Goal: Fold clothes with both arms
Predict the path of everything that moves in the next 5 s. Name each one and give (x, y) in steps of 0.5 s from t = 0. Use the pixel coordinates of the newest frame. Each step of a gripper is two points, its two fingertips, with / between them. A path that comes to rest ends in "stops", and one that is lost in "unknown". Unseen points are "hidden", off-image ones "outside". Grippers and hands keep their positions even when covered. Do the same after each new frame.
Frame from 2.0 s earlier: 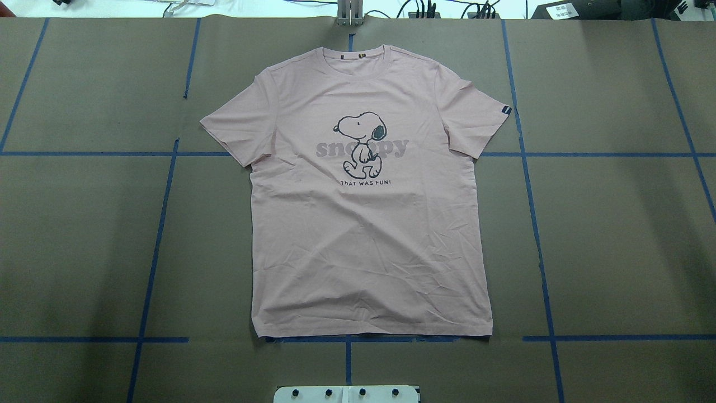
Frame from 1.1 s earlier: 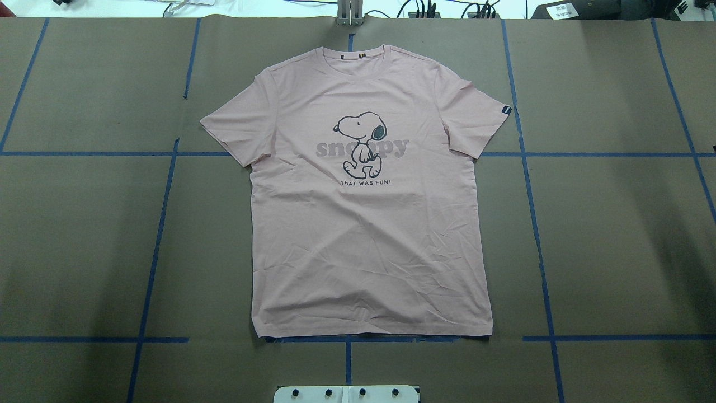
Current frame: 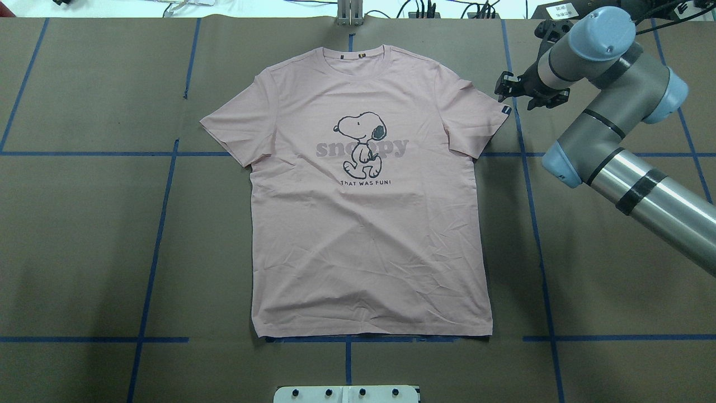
robot's left gripper: outside outside outside outside outside outside outside outside/(27, 111) (131, 109)/(166, 108) (176, 115)/(203, 115) (192, 126)/(210, 126)
robot's right gripper: (499, 99)/(529, 107) (497, 100)/(521, 106) (497, 105)/(519, 111) (504, 108)/(511, 110) (482, 95)/(483, 95) (437, 94)/(439, 95) (413, 90)/(437, 95) (434, 90)/(471, 98) (476, 108)/(514, 117) (485, 112)/(523, 121) (485, 111)/(523, 120)

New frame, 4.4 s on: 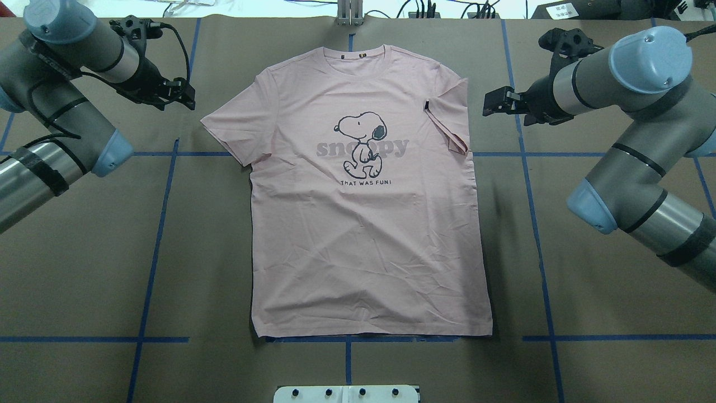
robot's left gripper: (167, 110)/(196, 110) (191, 125)/(209, 125) (205, 124)/(206, 124) (209, 119)/(212, 119) (196, 122)/(216, 121) (198, 124)/(215, 123) (202, 126)/(216, 125) (215, 122)/(215, 122) (264, 114)/(264, 114) (297, 109)/(297, 109) (307, 104)/(308, 103)

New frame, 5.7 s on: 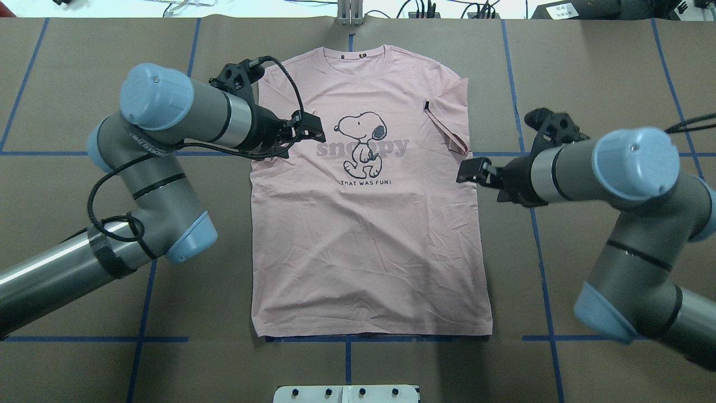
robot's left gripper: (291, 152)/(324, 137) (264, 177)/(298, 155) (258, 179)/(291, 157) (257, 180)/(290, 157) (257, 180)/(290, 157) (262, 196)/(297, 174) (257, 297)/(297, 275) (247, 354)/(282, 333) (249, 353)/(275, 337) (257, 341)/(266, 336) (262, 329)/(263, 329)
robot's right gripper: (460, 178)/(497, 195) (463, 286)/(500, 305) (464, 318)/(495, 337) (467, 321)/(496, 339) (474, 324)/(490, 334) (479, 327)/(479, 328) stops

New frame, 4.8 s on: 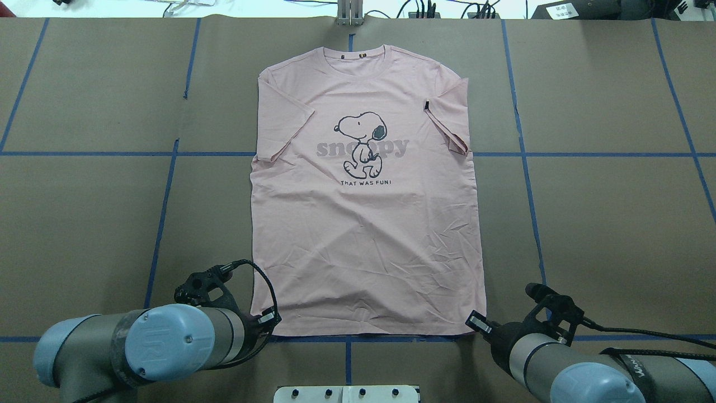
pink Snoopy T-shirt: (367, 196) (367, 203) (370, 224) (369, 192) (368, 171) (370, 158) (374, 151) (377, 147) stops
robot's left gripper: (263, 332)/(264, 332) (253, 340)/(253, 340) (246, 343)/(246, 343) (258, 223)/(258, 223) (246, 132)/(246, 131) (260, 95)/(260, 95) (269, 95)/(270, 94) (267, 97)/(274, 94) (264, 99)/(276, 93) (258, 99)/(270, 94) (254, 100)/(266, 94)
robot's right gripper: (478, 323)/(478, 323) (487, 345)/(488, 345) (503, 331)/(504, 331) (487, 225)/(488, 225) (489, 131)/(489, 131) (468, 106)/(469, 106) (470, 101)/(470, 101) (474, 92)/(474, 92) (472, 88)/(484, 91) (477, 126)/(499, 135) (471, 178)/(493, 191)

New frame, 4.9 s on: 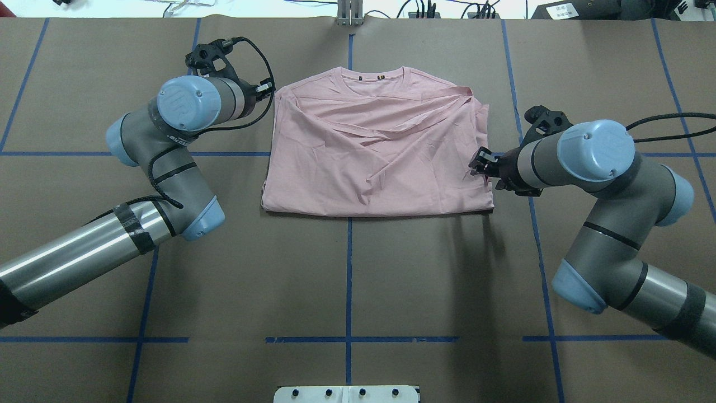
pink Snoopy T-shirt: (378, 147) (378, 147) (378, 147) (378, 147) (378, 147) (408, 202) (441, 262) (446, 301) stops
robot's left gripper: (255, 100)/(267, 94) (253, 101)/(265, 95) (252, 101)/(265, 95) (252, 101)/(265, 95) (251, 102)/(264, 96) (253, 103)/(267, 96) (258, 110)/(272, 103) (277, 165)/(294, 153) (294, 260)/(316, 246) (305, 266)/(325, 254) (306, 261)/(319, 253)
robot's right gripper: (473, 172)/(496, 185) (468, 194)/(491, 206) (473, 198)/(494, 209) (479, 201)/(497, 211) (486, 207)/(487, 207) (508, 260)/(508, 260) outside (477, 360)/(513, 374) (474, 210)/(511, 235) (468, 184)/(504, 209) (467, 183)/(503, 208)

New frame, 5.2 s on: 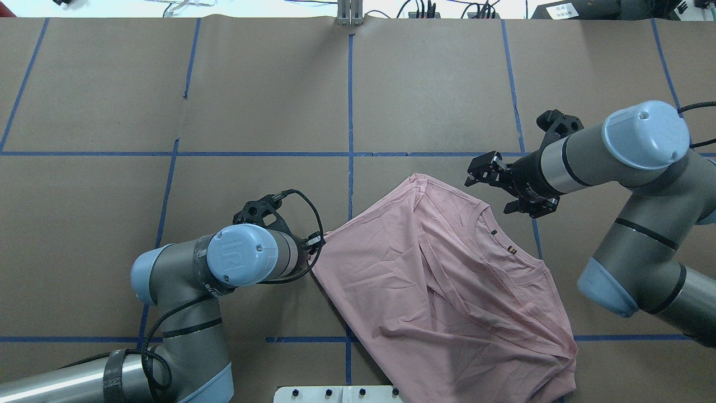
pink Snoopy T-shirt: (449, 301) (420, 277) (378, 231) (356, 205) (338, 185) stops
robot's left gripper: (307, 256)/(310, 254) (295, 206)/(295, 206) (292, 114)/(293, 114) (268, 68)/(273, 66) (259, 91)/(280, 79) (261, 96)/(281, 84) (264, 101)/(284, 89) (264, 134)/(285, 120) (260, 235)/(282, 217) (258, 269)/(280, 251) (255, 281)/(278, 262)
robot's right gripper: (467, 183)/(502, 208) (458, 185)/(494, 209) (456, 185)/(492, 210) (436, 198)/(471, 222) (393, 237)/(425, 260) (387, 243)/(414, 263) (396, 252)/(400, 255) stops

